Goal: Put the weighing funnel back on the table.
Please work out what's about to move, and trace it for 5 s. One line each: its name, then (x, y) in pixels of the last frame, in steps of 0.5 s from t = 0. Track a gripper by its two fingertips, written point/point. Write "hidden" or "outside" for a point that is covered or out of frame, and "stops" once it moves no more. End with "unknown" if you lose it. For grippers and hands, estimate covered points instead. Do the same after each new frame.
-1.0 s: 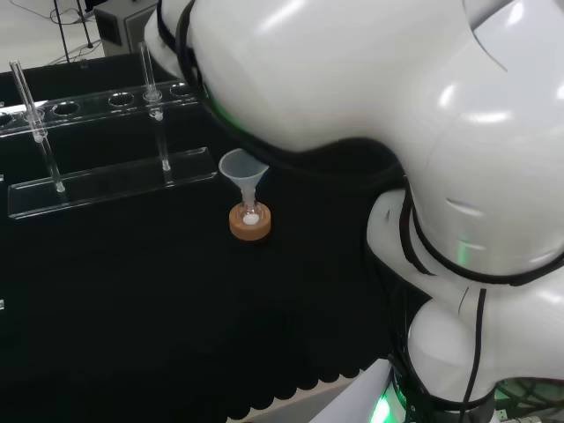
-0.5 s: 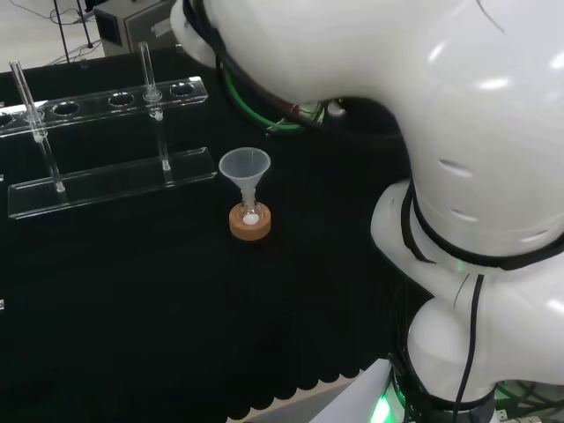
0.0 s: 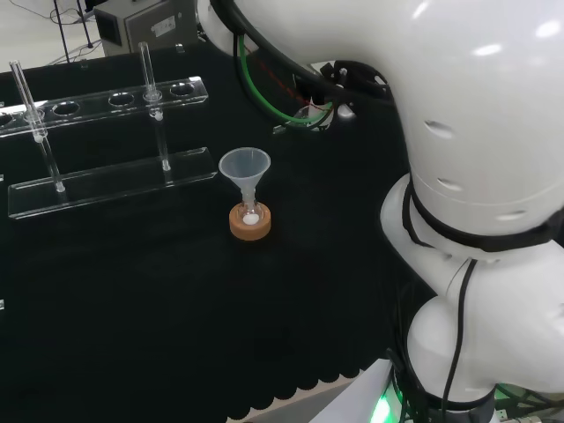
small glass weighing funnel: (300, 118) (303, 126) (302, 138) (303, 148) (305, 155) (307, 163) (306, 169) (306, 171) (304, 173) (303, 175) hidden
robot gripper: (321, 125)/(313, 108) (322, 133)/(316, 115) (317, 146)/(312, 129) (317, 155)/(313, 139) (319, 163)/(315, 146) (321, 171)/(316, 154) (320, 177)/(315, 160) (319, 178)/(315, 161) (317, 180)/(313, 163) (316, 182)/(312, 166) (316, 186)/(311, 166)

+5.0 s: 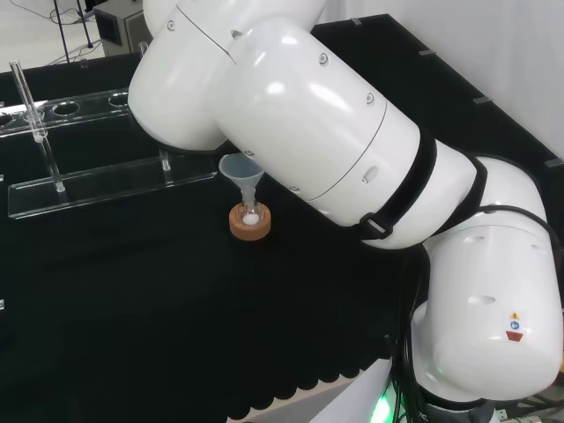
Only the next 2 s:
robot gripper: (316, 186)/(311, 166) (321, 189)/(313, 157) (342, 168)/(334, 136) (364, 141)/(356, 110) (373, 129)/(365, 97)

